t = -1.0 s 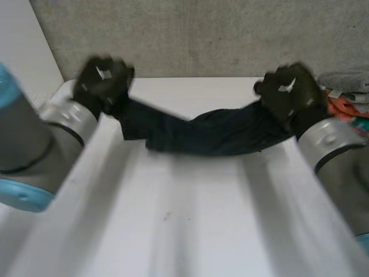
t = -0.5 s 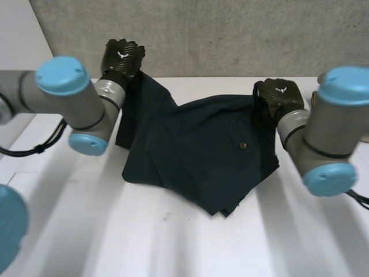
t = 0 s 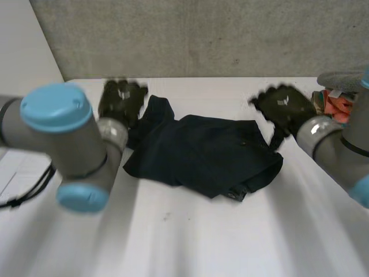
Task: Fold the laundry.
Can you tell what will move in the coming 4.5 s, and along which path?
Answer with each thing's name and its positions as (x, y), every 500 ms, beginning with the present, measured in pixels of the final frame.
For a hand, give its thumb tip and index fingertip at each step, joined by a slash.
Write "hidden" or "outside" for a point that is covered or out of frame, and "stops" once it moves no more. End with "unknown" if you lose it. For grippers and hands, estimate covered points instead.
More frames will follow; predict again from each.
dark navy shorts: (201, 151) (201, 149) (201, 130) (199, 79) (197, 114) (195, 149) (194, 163) (194, 134) (199, 137) (197, 66)
left robot hand: (135, 127)/(146, 91) (182, 183)/(190, 158) (177, 122)/(183, 103) (110, 44)/(123, 16) (113, 77)/(124, 40) (116, 110)/(124, 64) (113, 177)/(121, 141) (89, 145)/(97, 123) (101, 106)/(109, 89) (104, 44)/(110, 38)
right robot hand: (273, 148)/(250, 102) (270, 159)/(257, 141) (283, 127)/(274, 111) (336, 33)/(320, 13) (313, 75)/(296, 44) (290, 118)/(272, 74) (269, 178)/(253, 144) (278, 146)/(266, 125) (276, 105)/(266, 89) (278, 42)/(270, 36)

